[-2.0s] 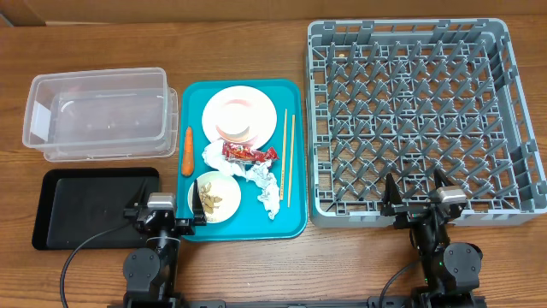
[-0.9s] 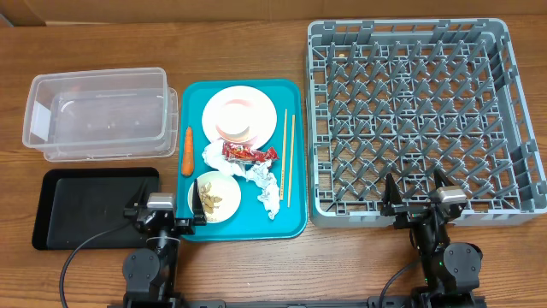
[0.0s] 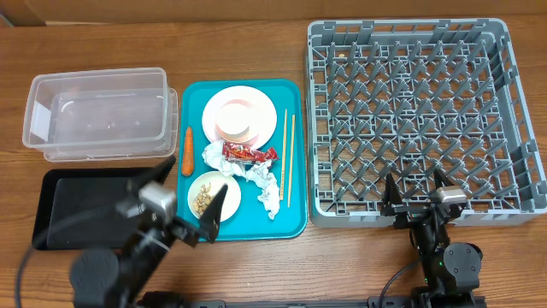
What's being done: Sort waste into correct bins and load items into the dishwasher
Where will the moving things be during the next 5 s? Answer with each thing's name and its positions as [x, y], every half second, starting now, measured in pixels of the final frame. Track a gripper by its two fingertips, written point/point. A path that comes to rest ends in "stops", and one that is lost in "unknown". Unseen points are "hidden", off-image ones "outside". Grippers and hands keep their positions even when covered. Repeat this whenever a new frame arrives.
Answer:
robot's left gripper: [175, 153]/[223, 179] [191, 111]/[233, 120] [211, 119]/[245, 121] [208, 113]/[241, 114] [217, 113]/[236, 113] [239, 115]/[257, 117] [238, 121]/[254, 123] [240, 123]/[252, 124] [242, 125]/[249, 126] [245, 125]/[245, 125] [245, 98]/[245, 98]
robot's right gripper: [389, 175]/[434, 171] [391, 173]/[431, 172] [404, 168]/[443, 160] [400, 76]/[444, 86] [373, 93]/[415, 104] [374, 100]/[418, 109] [375, 101]/[418, 110] stops

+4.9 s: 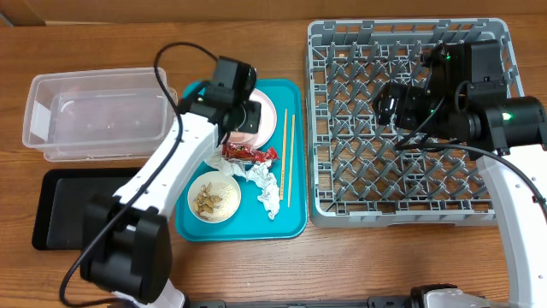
white cup: hidden [253, 75] [269, 79] [287, 89] [290, 91] [290, 91] [291, 91] [289, 90] [288, 90] [316, 80] [357, 91]
robot's left gripper: [245, 111]/[246, 111] [254, 77]/[254, 77] [251, 78]/[251, 78] [269, 89]/[269, 89] [272, 90]/[272, 90] [272, 90]/[272, 90] [272, 90]/[272, 90] [271, 91]/[271, 91] [270, 93]/[271, 95] [266, 83]/[271, 92] [251, 93]/[262, 95]
robot's right gripper: [375, 104]/[418, 113] [371, 108]/[414, 115] [338, 123]/[358, 106] [327, 120]/[334, 98] [313, 125]/[315, 96] [302, 130]/[304, 93] [301, 124]/[303, 91] [301, 116]/[303, 93] [302, 107]/[305, 85] [304, 98]/[311, 80] [361, 98]/[381, 99]

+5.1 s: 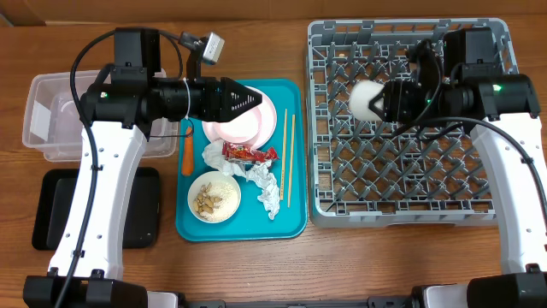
white cup: [371, 101] [407, 139] [412, 151] [399, 159] [394, 164] [393, 168] [389, 171] stops
robot's left gripper: [246, 96]/[260, 97] [230, 107]/[249, 106] [227, 109]/[246, 107] [229, 110]/[248, 110] [228, 111]/[248, 110] [227, 112]/[248, 111] [225, 112]/[248, 111] [220, 115]/[244, 114] [191, 121]/[219, 119] [205, 120]/[227, 115] [211, 126]/[229, 122]
robot's right gripper: [372, 106]/[395, 110] [402, 137]/[429, 144] [405, 147]/[433, 155] [390, 155]/[417, 161] [387, 161]/[413, 167] [386, 166]/[412, 171] [382, 164]/[414, 171] [375, 161]/[419, 170] [367, 155]/[409, 164] [365, 150]/[406, 160] [365, 150]/[406, 160]

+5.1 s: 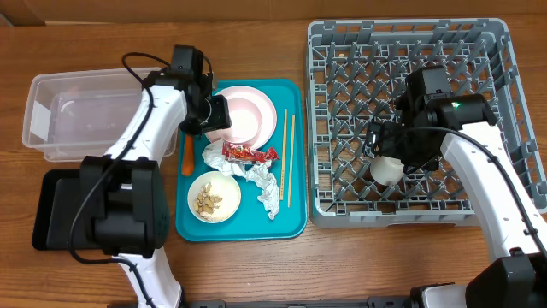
small pink bowl: [238, 120] [243, 119] [244, 119] [244, 120] [246, 124] [247, 110] [269, 108] [297, 121] [296, 120] [296, 117] [299, 114]
robot's left gripper: [212, 127]/[230, 123] [216, 126]/[229, 124] [215, 126]/[228, 124] [217, 128]/[228, 126] [224, 128]/[224, 128] [222, 108]/[222, 108] [245, 112]/[245, 112] [270, 119]/[270, 119] [269, 115]/[270, 115] stops
robot's right gripper: [365, 150]/[406, 160] [365, 150]/[406, 160] [365, 150]/[406, 160] [365, 150]/[406, 160] [364, 145]/[405, 155] [362, 125]/[402, 135] [343, 117]/[369, 123] [325, 126]/[346, 126] [320, 117]/[339, 117] [321, 119]/[326, 119] [323, 118]/[323, 118]

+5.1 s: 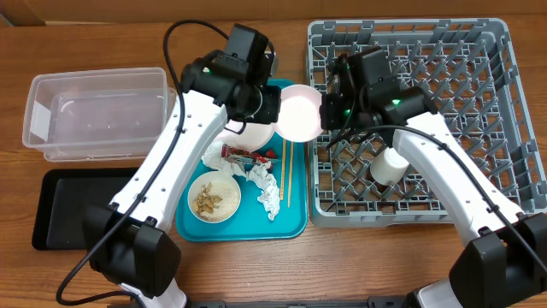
small pink bowl: [299, 113] [325, 77] [368, 27] [388, 27] [408, 36] [400, 42] hidden [369, 63] hidden hidden [365, 72]
robot's left gripper: [267, 111]/[271, 112] [247, 108]/[268, 107] [232, 109]/[259, 108] [227, 114]/[256, 112] [228, 111]/[256, 109] [227, 111]/[256, 109] [227, 110]/[257, 108] [227, 110]/[257, 109] [226, 112]/[257, 111] [225, 122]/[256, 120] [226, 133]/[247, 132]
robot's right gripper: [323, 113]/[323, 113] [345, 75]/[345, 75] [401, 27]/[401, 27] [407, 18]/[407, 18] [419, 23]/[419, 23] [405, 29]/[406, 28] [382, 60]/[395, 35] [363, 74]/[380, 43] [350, 73]/[382, 41] [377, 45]/[377, 45] [368, 54]/[368, 54]

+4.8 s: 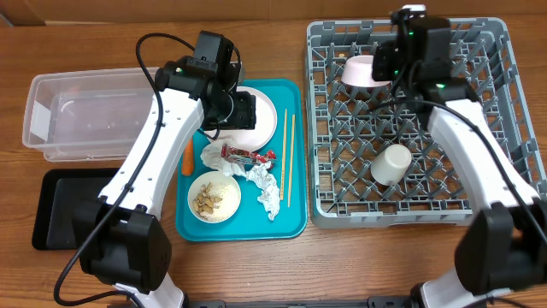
pale pink plate: [239, 119] [239, 119] [239, 119] [239, 119] [239, 119] [239, 119] [239, 119] [239, 119] [239, 119] [240, 115] [241, 104]
robot's left gripper: [228, 121]/[254, 120] [219, 137]/[240, 136] [213, 138]/[236, 137] [207, 127]/[231, 125] [199, 108]/[225, 104] [204, 119]/[228, 116] [202, 127]/[226, 124] [200, 127]/[223, 124] [202, 127]/[221, 124] [203, 130]/[220, 128] [210, 128]/[210, 128]
robot's right gripper: [379, 50]/[379, 50] [367, 51]/[367, 51] [365, 75]/[365, 75] [370, 79]/[376, 80] [363, 94]/[384, 97] [361, 99]/[382, 102] [361, 101]/[383, 104] [362, 102]/[384, 105] [364, 102]/[386, 106] stops

